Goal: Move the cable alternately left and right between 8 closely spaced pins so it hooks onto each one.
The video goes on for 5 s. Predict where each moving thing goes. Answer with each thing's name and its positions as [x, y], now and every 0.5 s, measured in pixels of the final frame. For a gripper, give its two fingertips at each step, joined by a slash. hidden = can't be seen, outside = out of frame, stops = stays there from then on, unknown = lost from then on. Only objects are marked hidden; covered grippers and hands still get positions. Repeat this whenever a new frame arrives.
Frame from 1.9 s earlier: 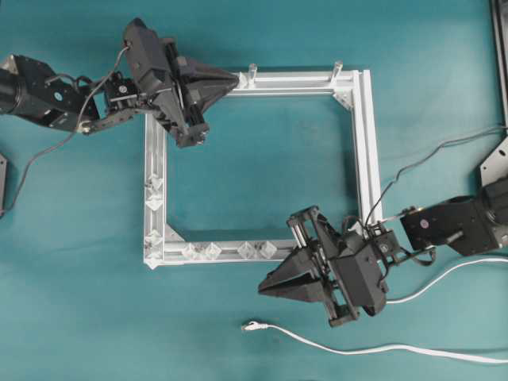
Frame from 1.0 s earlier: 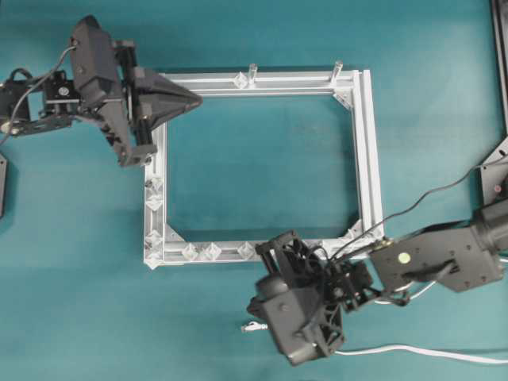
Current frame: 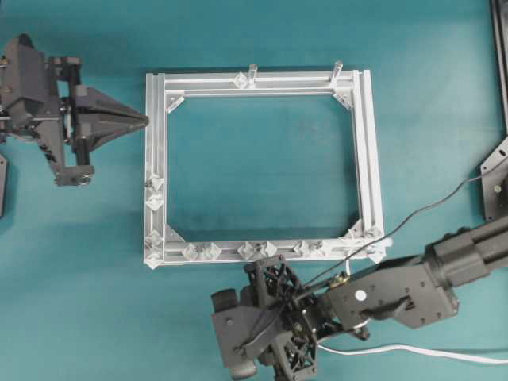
white cable: [403, 313] [403, 313] [403, 313] [403, 314] [406, 313] [411, 314] [415, 314] [417, 313] [416, 308] [415, 306] [412, 297]
left gripper: [148, 119]/[148, 122] [127, 122]/[127, 125] [108, 125]/[108, 128] [87, 128]/[87, 131] [76, 132]/[76, 135] stops
right gripper: [269, 315]/[278, 338] [271, 318]/[278, 336] [273, 326]/[277, 334] [274, 327]/[276, 333] [280, 312]/[282, 317] [310, 293]/[307, 297] [342, 275]/[337, 278] [357, 265]/[352, 268] [359, 248]/[353, 250] [358, 242]/[353, 245] [359, 217]/[353, 219]

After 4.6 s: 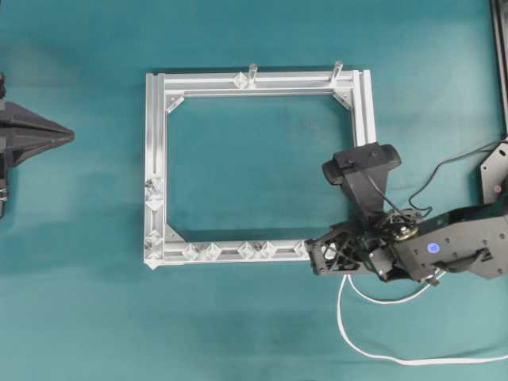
white cable: [415, 306] [411, 295] [407, 284] [401, 278] [396, 277] [396, 285] [397, 286] [397, 287] [396, 286] [392, 285] [389, 284]
right gripper: [358, 242]/[352, 244] [359, 211]/[353, 213] [359, 179]/[354, 181] [337, 166]/[332, 168] [297, 175]/[292, 176] [290, 220]/[285, 223] [296, 246]/[291, 248] [297, 252]/[291, 255] [295, 265]/[289, 267] [284, 307]/[278, 309] [267, 318]/[262, 321]

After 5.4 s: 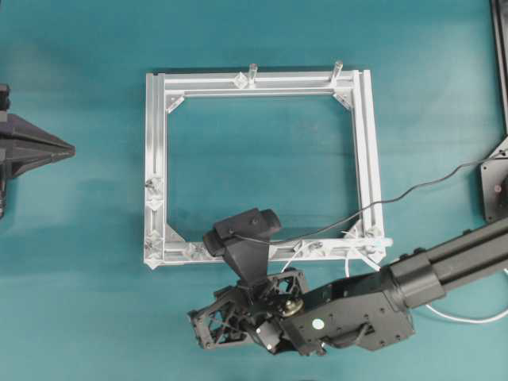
white cable: [387, 283] [391, 281] [393, 280] [393, 279] [391, 278] [386, 275] [378, 272] [371, 268] [369, 268] [370, 271] [371, 273]
right gripper: [241, 308]/[236, 310] [239, 277]/[234, 279] [240, 266]/[235, 268] [240, 261]/[234, 263] [238, 253]/[232, 255] [228, 235]/[222, 237] [215, 212]/[209, 214] [201, 190]/[196, 191] [194, 196]/[188, 198] [191, 221]/[185, 223] [187, 245]/[182, 248]

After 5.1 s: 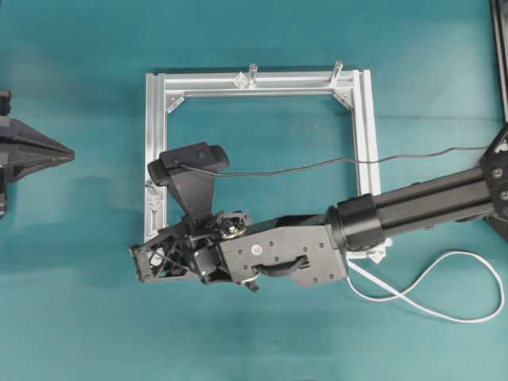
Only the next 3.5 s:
white cable: [371, 273] [370, 273] [368, 273] [357, 272] [349, 271] [342, 269] [337, 267] [333, 265]
right gripper: [187, 247]/[182, 249] [188, 255]/[183, 257] [187, 256]/[181, 259] [189, 292]/[183, 294] [173, 302]/[168, 304] [156, 288]/[150, 291] [137, 259]/[131, 262] [125, 242]/[120, 244]

